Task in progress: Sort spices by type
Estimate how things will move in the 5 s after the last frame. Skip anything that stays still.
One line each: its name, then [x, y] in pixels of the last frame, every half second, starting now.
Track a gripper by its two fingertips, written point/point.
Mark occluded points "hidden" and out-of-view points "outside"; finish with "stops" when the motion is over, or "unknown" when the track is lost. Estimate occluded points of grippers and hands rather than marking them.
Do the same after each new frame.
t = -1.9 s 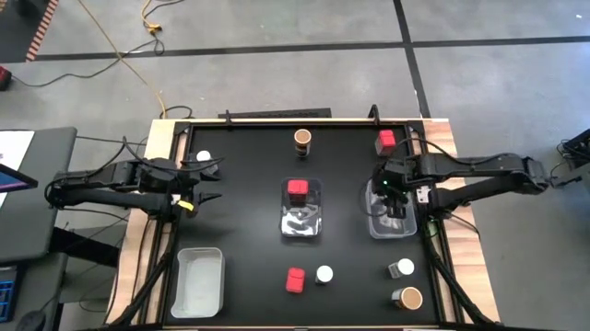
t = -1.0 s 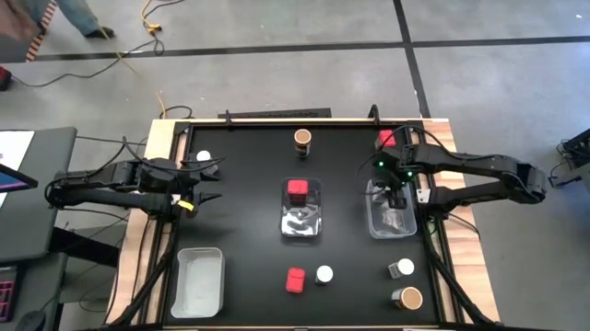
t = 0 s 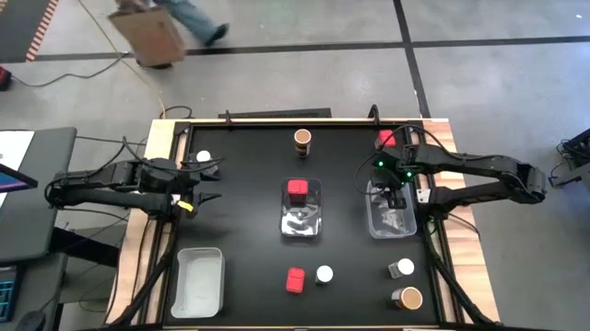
robot's right gripper: [382, 197]/[381, 184] [382, 197]/[381, 184] [384, 194]/[383, 181] [381, 192]/[381, 180] [381, 194]/[380, 181] [381, 194]/[380, 181] [381, 194]/[380, 181] [381, 196]/[380, 180] [385, 196]/[383, 178] [390, 188]/[396, 172] [389, 181]/[404, 173]

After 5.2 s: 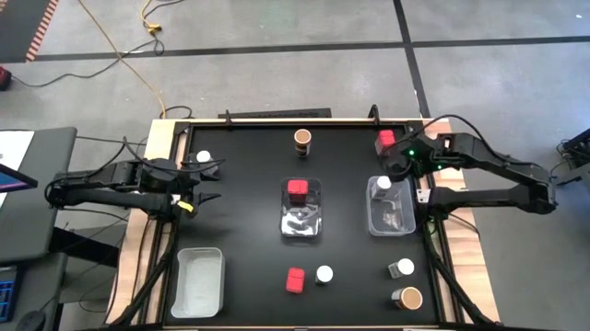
robot's left gripper: [221, 181]/[221, 195] [220, 171]/[223, 185] [233, 168]/[237, 182] [232, 163]/[236, 178] [224, 177]/[226, 192] stops
robot's right gripper: [389, 174]/[406, 171] [387, 157]/[405, 153] [373, 180]/[388, 176] [365, 219]/[381, 213] [386, 253]/[403, 244] [402, 264]/[419, 256] [395, 269]/[411, 262] [394, 273]/[407, 265] [389, 268]/[398, 260] [402, 243]/[409, 232] [410, 208]/[412, 196]

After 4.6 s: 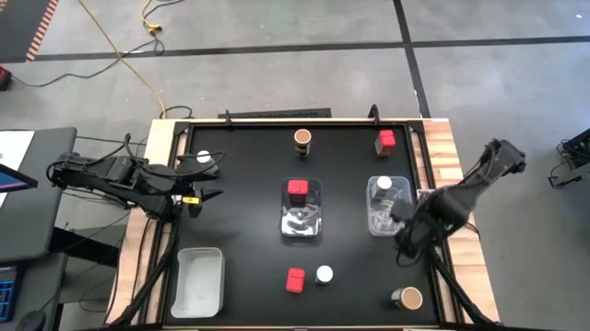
robot's right gripper: [405, 233]/[412, 221] [412, 206]/[413, 194] [407, 201]/[407, 190] [406, 201]/[407, 190] [404, 198]/[403, 186] [402, 197]/[400, 186] [399, 199]/[398, 188] [396, 198]/[395, 187] [396, 197]/[395, 185] stops

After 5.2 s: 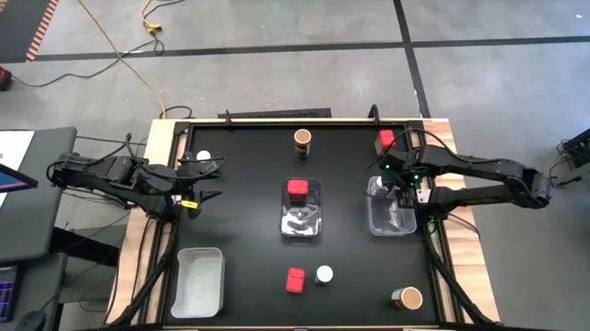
robot's left gripper: [220, 178]/[222, 192] [220, 178]/[222, 192] [220, 178]/[222, 192] [220, 178]/[222, 193] [220, 178]/[222, 192] [220, 178]/[222, 192] [219, 176]/[223, 190] [222, 171]/[228, 187] [228, 173]/[241, 192] [249, 161]/[261, 180] [277, 127]/[283, 147]
robot's right gripper: [396, 194]/[396, 182] [396, 195]/[396, 181] [396, 195]/[396, 181] [397, 190]/[397, 175] [389, 174]/[395, 161] [350, 173]/[360, 165] [357, 205]/[366, 195] [359, 213]/[367, 201] [363, 229]/[369, 215] [369, 236]/[375, 221] [365, 231]/[373, 218]

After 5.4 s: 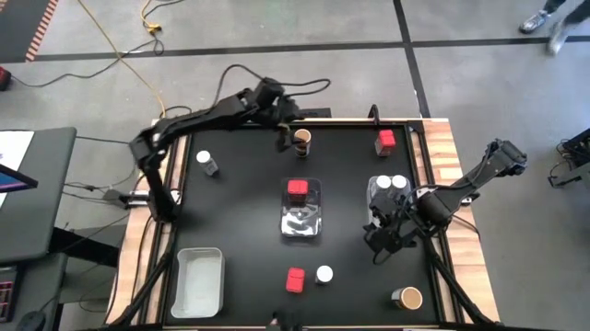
tan-lidded spice jar: [302, 143] [302, 143] [302, 143] [302, 143] [302, 144] [302, 143] [302, 140] [286, 145] [257, 162] [226, 204] [216, 231]
robot's left gripper: [306, 121]/[306, 142] [309, 127]/[306, 145] [308, 131]/[305, 149] [305, 132]/[301, 150] [307, 135]/[303, 152] [306, 135]/[303, 150] [306, 134]/[304, 147] [289, 126]/[292, 139] [252, 153]/[258, 168] [222, 198]/[228, 212] [215, 225]/[218, 242]

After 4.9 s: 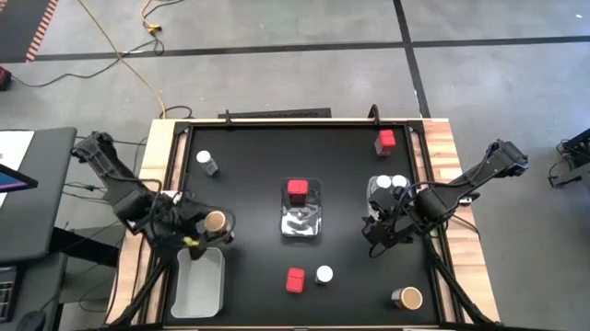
tan-lidded spice jar: [218, 227] [206, 245] [196, 261] stops
robot's left gripper: [218, 218]/[222, 235] [201, 245]/[201, 263] [194, 253]/[197, 272] [186, 256]/[190, 274] [188, 250]/[192, 268] [189, 250]/[190, 269] [189, 251]/[191, 271] [189, 251]/[191, 271] [188, 251]/[191, 272] [188, 250]/[190, 273] [186, 248]/[185, 271]

